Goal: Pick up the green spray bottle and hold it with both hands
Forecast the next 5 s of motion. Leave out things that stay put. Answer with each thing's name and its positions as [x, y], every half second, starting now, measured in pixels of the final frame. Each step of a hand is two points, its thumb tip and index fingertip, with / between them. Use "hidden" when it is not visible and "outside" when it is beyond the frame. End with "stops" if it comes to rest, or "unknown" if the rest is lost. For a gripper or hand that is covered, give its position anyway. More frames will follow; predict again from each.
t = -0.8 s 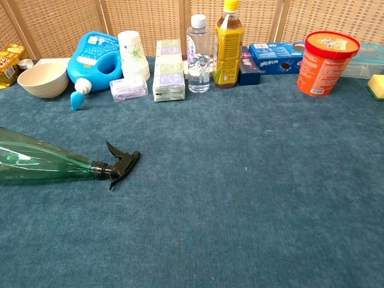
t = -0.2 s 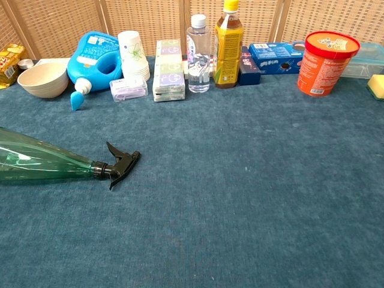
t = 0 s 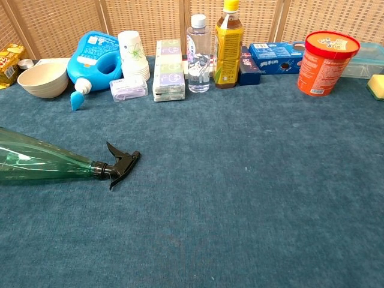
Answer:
green spray bottle: [47, 161] [47, 161] [47, 161] [45, 153] [36, 82] [74, 73] [109, 64] [156, 61] [204, 63] [232, 66] [239, 67]
left robot hand: outside [0, 176]/[28, 115] [8, 183]/[49, 122] [8, 179]/[40, 139] [31, 127]/[52, 74] [77, 112]/[99, 57] [119, 94]/[142, 42] [167, 81]/[186, 39] [217, 81]/[231, 44] [245, 86]/[257, 51] [253, 91]/[263, 53]

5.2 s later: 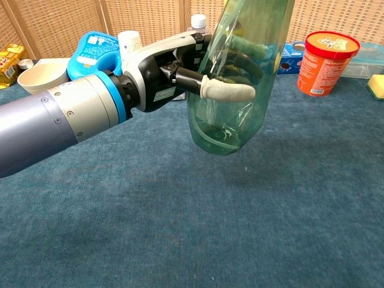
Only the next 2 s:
green spray bottle: [241, 67] [241, 66] [234, 64] [230, 61] [277, 64]
left robot hand: [254, 93]/[265, 54] [253, 92]/[264, 50] [241, 86]/[242, 25] [209, 102]/[223, 35] [156, 84]/[172, 15]

